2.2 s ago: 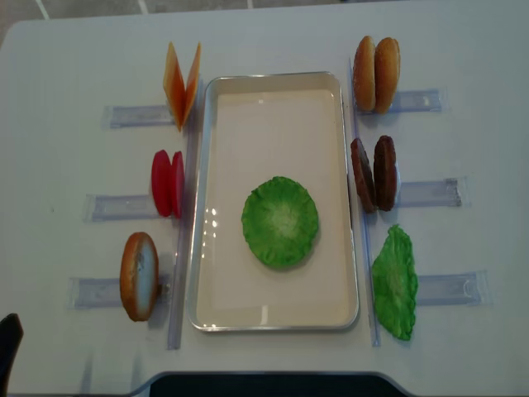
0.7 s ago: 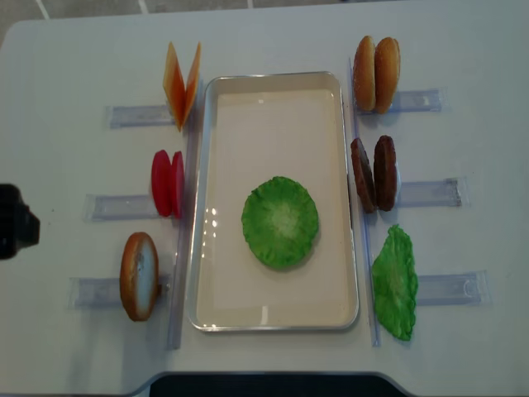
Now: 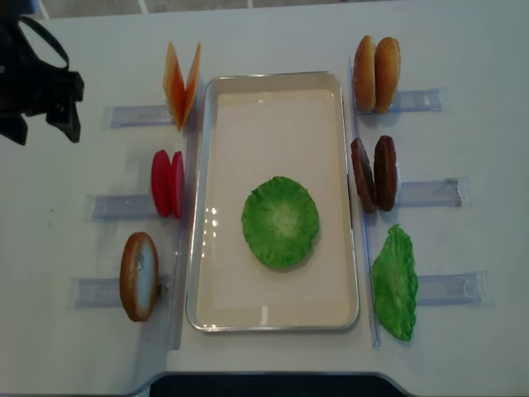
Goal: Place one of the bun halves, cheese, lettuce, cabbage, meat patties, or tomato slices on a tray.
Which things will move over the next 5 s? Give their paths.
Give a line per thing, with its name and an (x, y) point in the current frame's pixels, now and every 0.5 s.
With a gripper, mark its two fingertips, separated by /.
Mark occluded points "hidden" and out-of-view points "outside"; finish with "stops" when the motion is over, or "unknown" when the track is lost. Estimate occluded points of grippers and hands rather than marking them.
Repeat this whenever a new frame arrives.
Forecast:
red tomato slice: (177, 184) (177, 184) (177, 184) (177, 184) (177, 184) (177, 184) (177, 184) (177, 184) (177, 184) (181, 175) (204, 185)
black robot gripper: (23, 145)/(77, 142) (23, 142)/(77, 137) (50, 145)/(104, 139) (108, 156)/(160, 152) (127, 164)/(177, 161) (146, 172)/(194, 171) (160, 178)/(203, 179) (166, 181)/(200, 184) (170, 181)/(187, 183) (176, 172)/(183, 173) (197, 181)/(203, 180)

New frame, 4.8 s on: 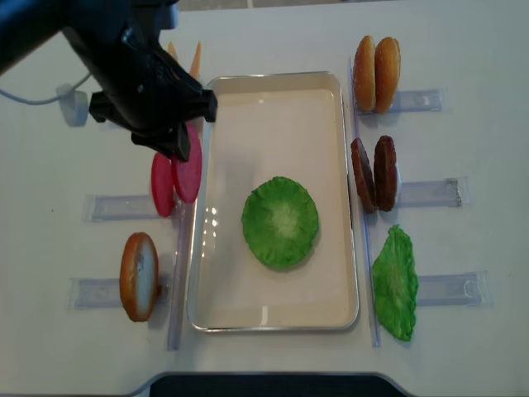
red tomato slice: (187, 163) (242, 231) (261, 214) (280, 218) (289, 217) (281, 214) (278, 215) (274, 217) (271, 223) stops
black robot gripper: (181, 160)/(187, 160) (232, 226)/(238, 223) (250, 211)/(255, 208) (268, 213)/(274, 210) (275, 212)/(282, 209) (268, 210)/(274, 207) (264, 212)/(272, 208) (254, 211)/(271, 205) (240, 205)/(268, 198) (185, 156)/(221, 156) (58, 143)/(106, 146)

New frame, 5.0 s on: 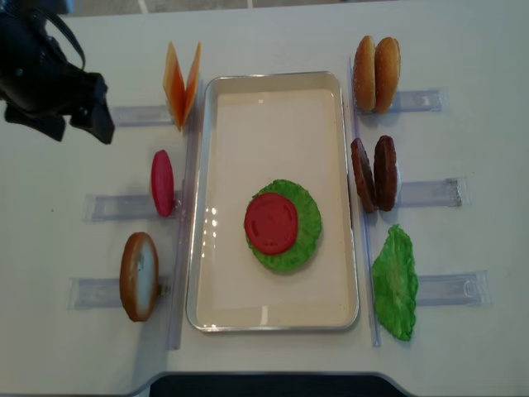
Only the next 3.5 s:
black robot gripper: (61, 139)/(109, 142) (26, 193)/(73, 195) (0, 241)/(43, 242) (0, 272)/(32, 272) (0, 303)/(20, 302) (0, 314)/(15, 312) stops

